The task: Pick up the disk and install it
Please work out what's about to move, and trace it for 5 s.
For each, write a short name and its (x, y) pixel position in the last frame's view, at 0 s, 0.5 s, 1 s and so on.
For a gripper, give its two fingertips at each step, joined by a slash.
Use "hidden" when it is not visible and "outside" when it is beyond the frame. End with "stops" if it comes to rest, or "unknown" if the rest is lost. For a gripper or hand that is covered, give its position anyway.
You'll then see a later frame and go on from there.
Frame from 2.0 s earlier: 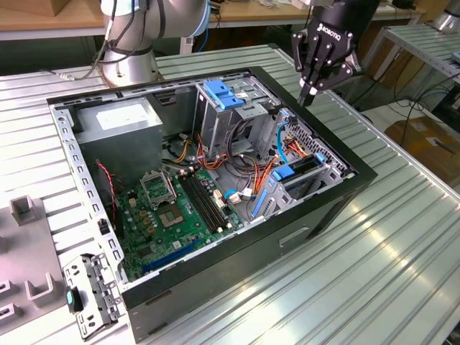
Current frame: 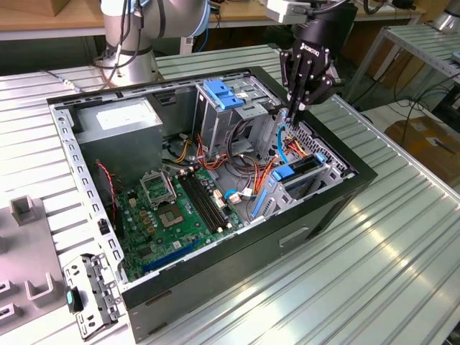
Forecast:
gripper: (294, 118)/(296, 120) (291, 118)/(298, 124) (293, 121)/(299, 127) (297, 126)/(299, 127) (297, 128)/(299, 129) (298, 130)/(302, 134) (300, 132)/(302, 134) (300, 133)/(302, 134) (299, 136)/(301, 137) (298, 138)/(300, 140) (296, 138)/(298, 140)

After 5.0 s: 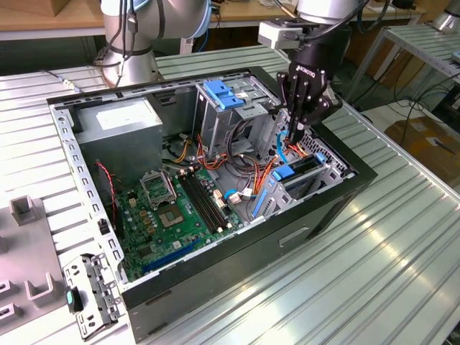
gripper: (296, 138)/(298, 140) (292, 138)/(294, 140) (293, 138)/(295, 140) (293, 139)/(295, 141) (293, 139)/(295, 141) (293, 139)/(295, 141) (292, 138)/(297, 142) (293, 138)/(298, 143) (299, 142)/(304, 146) (298, 144)/(303, 147) (301, 147)/(303, 149)

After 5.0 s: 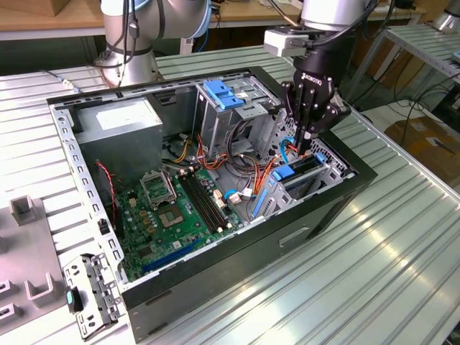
gripper: (301, 147)/(303, 149) (301, 150)/(303, 152) (301, 151)/(303, 153) (300, 153)/(302, 155) (298, 153)/(300, 156) (299, 154)/(301, 157) stops

